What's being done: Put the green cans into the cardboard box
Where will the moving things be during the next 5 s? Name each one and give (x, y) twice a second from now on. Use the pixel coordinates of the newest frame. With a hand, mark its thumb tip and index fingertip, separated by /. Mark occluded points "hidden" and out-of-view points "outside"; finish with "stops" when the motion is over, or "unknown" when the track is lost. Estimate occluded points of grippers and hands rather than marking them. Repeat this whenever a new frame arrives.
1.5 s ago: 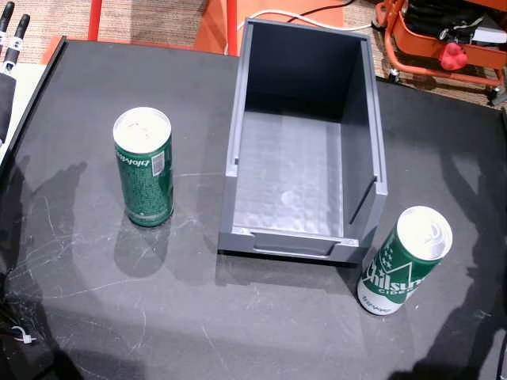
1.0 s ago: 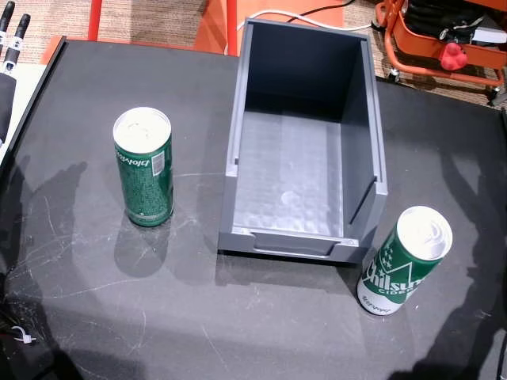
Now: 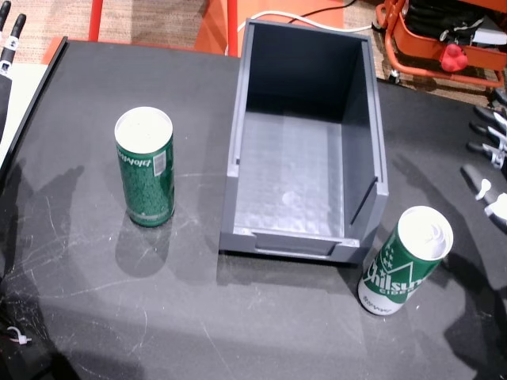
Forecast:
green soda can: (402, 262) (402, 262) (402, 262) (402, 262) (402, 262) (398, 267) (390, 276) (382, 278) (372, 268) (367, 265) (365, 271)
gray plastic bin: (301, 147) (301, 147) (301, 147) (301, 147) (301, 147) (295, 148) (285, 148) (277, 148) (269, 146) (266, 146) (265, 144)
left robot hand: (0, 36)/(0, 0) (0, 37)/(0, 0) (0, 38)/(0, 0) (0, 39)/(0, 0) (0, 40)/(0, 0) (7, 56)/(15, 18) (19, 83)/(40, 47) (31, 115)/(61, 80) (43, 154)/(74, 117) (43, 174)/(76, 138) (40, 165)/(71, 128)
right robot hand: (463, 168)/(494, 91) (461, 202)/(494, 111) (459, 236)/(494, 131) (430, 263)/(450, 146) (399, 262)/(406, 148) (376, 269)/(381, 156) (356, 291)/(364, 175) (339, 301)/(350, 183) (326, 290)/(340, 172) (320, 286)/(334, 170) (332, 285)/(331, 166)

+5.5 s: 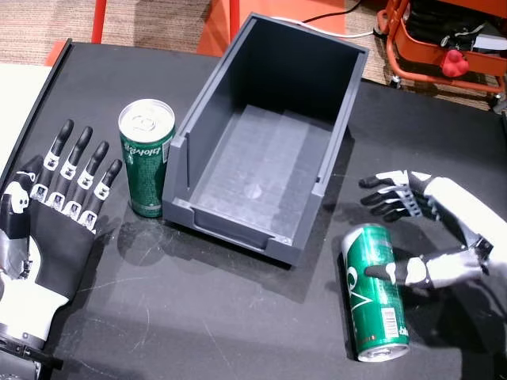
green soda can: (375, 292) (376, 293) (377, 293) (379, 293) (379, 293) (365, 293) (362, 294) (398, 296) (456, 300) (494, 306) (505, 309)
green soda can: (148, 160) (149, 159) (151, 155) (158, 149) stops
left robot hand: (40, 157)/(71, 121) (41, 156)/(72, 121) (44, 156)/(77, 121) (53, 155)/(88, 120) (57, 154)/(95, 119) (51, 152)/(88, 115) (47, 151)/(83, 113) (46, 152)/(83, 113) (49, 154)/(89, 115) (15, 151)/(55, 109) (1, 155)/(27, 112)
right robot hand: (365, 272)/(360, 184) (401, 250)/(385, 165) (431, 226)/(392, 150) (461, 229)/(369, 187) (438, 269)/(354, 229) (383, 284)/(326, 248) (362, 293)/(323, 279) (401, 292)/(351, 271) (448, 287)/(373, 246) (459, 287)/(398, 215) outside

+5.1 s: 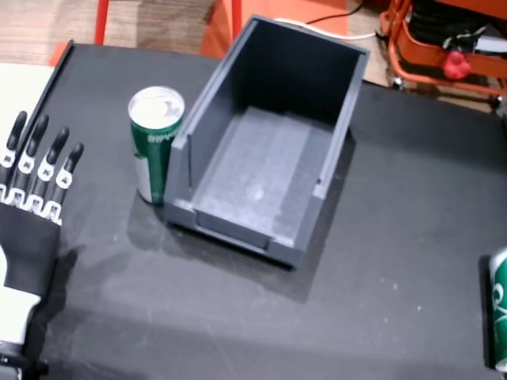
green soda can: (505, 309) (503, 307) (500, 306) (500, 306) (500, 306) (500, 306) (500, 306) (490, 305) (472, 302) (449, 299) (434, 296)
left robot hand: (0, 155)/(23, 112) (0, 149)/(14, 106) (0, 146)/(8, 102) (0, 145)/(13, 101) (0, 146)/(25, 104) (0, 152)/(37, 111) (0, 148)/(34, 106) (0, 142)/(25, 100) (0, 139)/(17, 97) (0, 140)/(18, 97) (0, 140)/(22, 97)
right robot hand: outside outside (470, 250)/(492, 161) (464, 247)/(481, 161) (460, 248)/(472, 162) outside outside outside outside (503, 278)/(504, 193) (505, 252)/(488, 172)

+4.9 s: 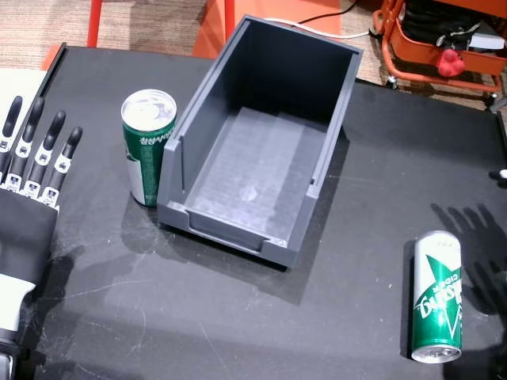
green soda can: (437, 297) (419, 295) (406, 293) (397, 296) (389, 299) (383, 297) (377, 293) (371, 290) (382, 237) (393, 185) (401, 133)
green soda can: (151, 150) (151, 150) (150, 150) (147, 150) (145, 150) (141, 151) (136, 152) (132, 153) (139, 151) (146, 148) (153, 146)
gray plastic bin: (262, 145) (262, 145) (262, 145) (259, 145) (256, 145) (252, 145) (248, 146) (244, 146) (251, 145) (259, 144) (266, 143)
left robot hand: (0, 140)/(19, 97) (0, 139)/(32, 97) (0, 139)/(40, 94) (0, 131)/(32, 87) (0, 124)/(24, 81) (0, 125)/(18, 81) (0, 127)/(12, 83) (0, 129)/(6, 85) (0, 129)/(19, 86) (1, 129)/(32, 86) (1, 129)/(43, 87)
right robot hand: (505, 257)/(490, 175) (500, 237)/(466, 165) (467, 240)/(394, 180) (443, 270)/(377, 224) (418, 300)/(360, 267) (407, 306)/(353, 271) (398, 306)/(349, 266) (390, 306)/(345, 261) (405, 256)/(360, 205) (420, 207)/(374, 148) (428, 158)/(385, 93)

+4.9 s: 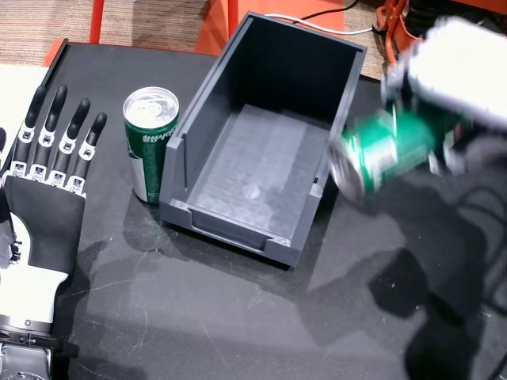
green soda can: (402, 142) (394, 93) (331, 79) (299, 89) (318, 104) (334, 154) (339, 163) (344, 168) (347, 169) (347, 168) (343, 168)
green soda can: (152, 146) (158, 145) (158, 145) (163, 143) (161, 145) (161, 145) (161, 145) (161, 145) (164, 143) (167, 141) (162, 143)
gray plastic bin: (265, 143) (269, 142) (269, 142) (273, 141) (284, 143) (323, 144) (336, 155) (344, 161) stops
left robot hand: (1, 129)/(42, 87) (4, 130)/(46, 87) (17, 130)/(56, 85) (21, 127)/(61, 82) (14, 130)/(56, 85) (9, 134)/(50, 85) (17, 137)/(59, 89) (25, 138)/(66, 92) (35, 134)/(72, 92) (45, 130)/(72, 87) (74, 124)/(81, 67)
right robot hand: (433, 168)/(386, 103) (412, 120)/(383, 55) (361, 98)/(323, 35) (331, 104)/(287, 44) (349, 121)/(307, 60) (364, 169)/(322, 109) (373, 153)/(318, 89) (376, 130)/(318, 62) (382, 68)/(345, 24) (434, 28)/(431, 3) (489, 63)/(505, 8)

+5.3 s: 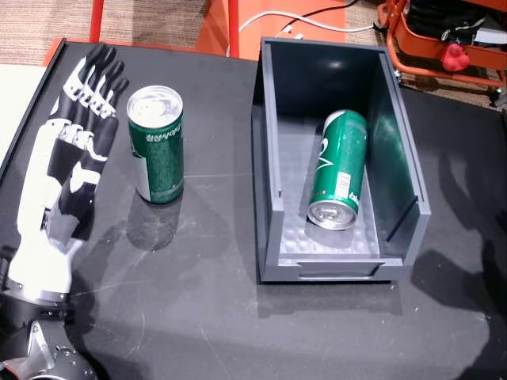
green soda can: (158, 146) (171, 147) (171, 147) (171, 147) (169, 147) (178, 149) (182, 151) (184, 151) (184, 151) (187, 152) (191, 154)
left robot hand: (113, 119)/(103, 44) (212, 165)/(158, 49) (218, 148)/(168, 32) (218, 87)/(154, 8) (230, 53)/(159, 0) (251, 76)/(187, 6) (253, 87)/(192, 16) (249, 98)/(191, 29) (245, 112)/(189, 45) (251, 127)/(198, 59) (254, 130)/(202, 61)

